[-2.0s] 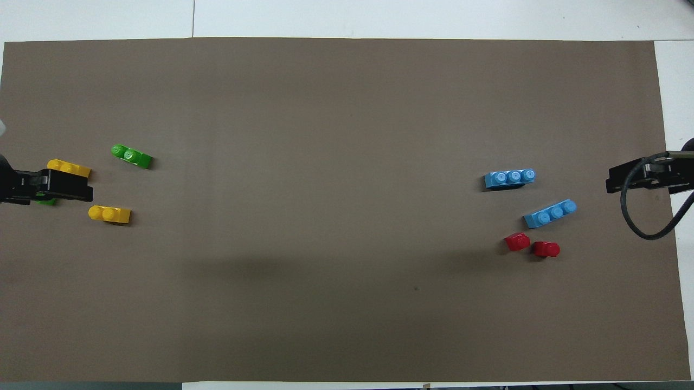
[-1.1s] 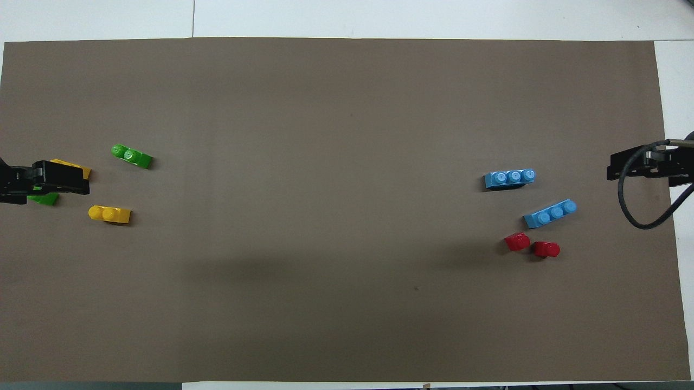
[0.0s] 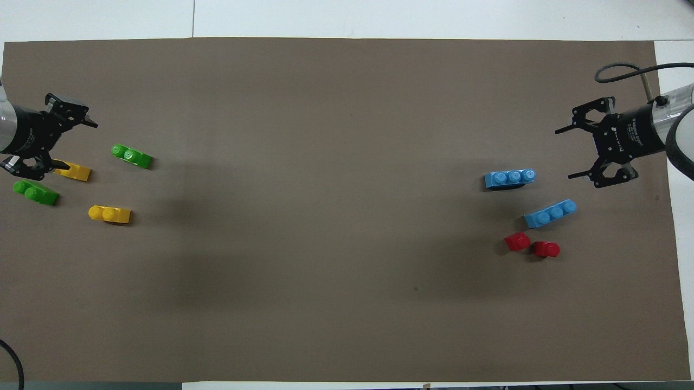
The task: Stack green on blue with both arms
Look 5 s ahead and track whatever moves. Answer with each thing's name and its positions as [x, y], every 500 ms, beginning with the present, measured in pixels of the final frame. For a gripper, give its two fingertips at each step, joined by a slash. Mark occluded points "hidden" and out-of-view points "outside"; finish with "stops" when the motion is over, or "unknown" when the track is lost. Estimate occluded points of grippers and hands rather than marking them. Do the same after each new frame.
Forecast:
green toy brick: [131, 156] [131, 156] [131, 156] [131, 156] [131, 156] [131, 156] [130, 155] [129, 156] [202, 162] [280, 186] [305, 198]
blue toy brick: [510, 179] [510, 179] [510, 179] [510, 179] [510, 179] [504, 169] [407, 168] [338, 186] [327, 195] [326, 199] [326, 201]
robot's left gripper: [89, 123]/[64, 162] [102, 124]/[85, 164] [112, 127]/[100, 165] [120, 129]/[108, 166] [122, 132]/[112, 168] [124, 138]/[117, 163] [123, 145]/[119, 158] [119, 145]/[114, 160] [193, 154]/[191, 170] [272, 177]/[272, 193] [294, 190]/[295, 206]
robot's right gripper: [569, 173]/[558, 133] [551, 184]/[544, 147] [540, 188]/[534, 153] [530, 199]/[525, 165] [522, 189]/[520, 174] [522, 178]/[519, 164] [422, 167]/[419, 151] [344, 198]/[344, 184] [339, 203]/[340, 189] [341, 206]/[341, 192] [339, 208]/[339, 195]

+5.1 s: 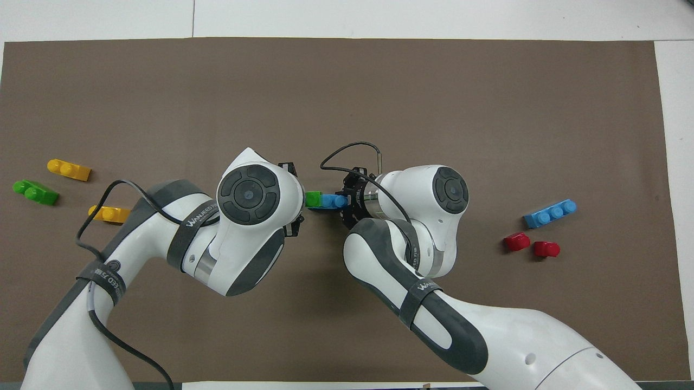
robot's left gripper: [296, 190]/[297, 205] [304, 192]/[306, 207] [306, 192]/[307, 207] [293, 176]/[291, 211] [233, 149]/[227, 195] [152, 125]/[129, 169] [118, 140]/[68, 163] [102, 170]/[43, 179] [103, 174]/[44, 181] [106, 173]/[48, 176] [107, 173]/[49, 176]
robot's right gripper: [339, 208]/[339, 195] [339, 208]/[340, 194] [339, 208]/[340, 195] [348, 211]/[352, 174] [431, 187]/[427, 147] [572, 190]/[539, 158] [659, 185]/[605, 171] [672, 187]/[613, 184] [677, 181]/[617, 179] stops

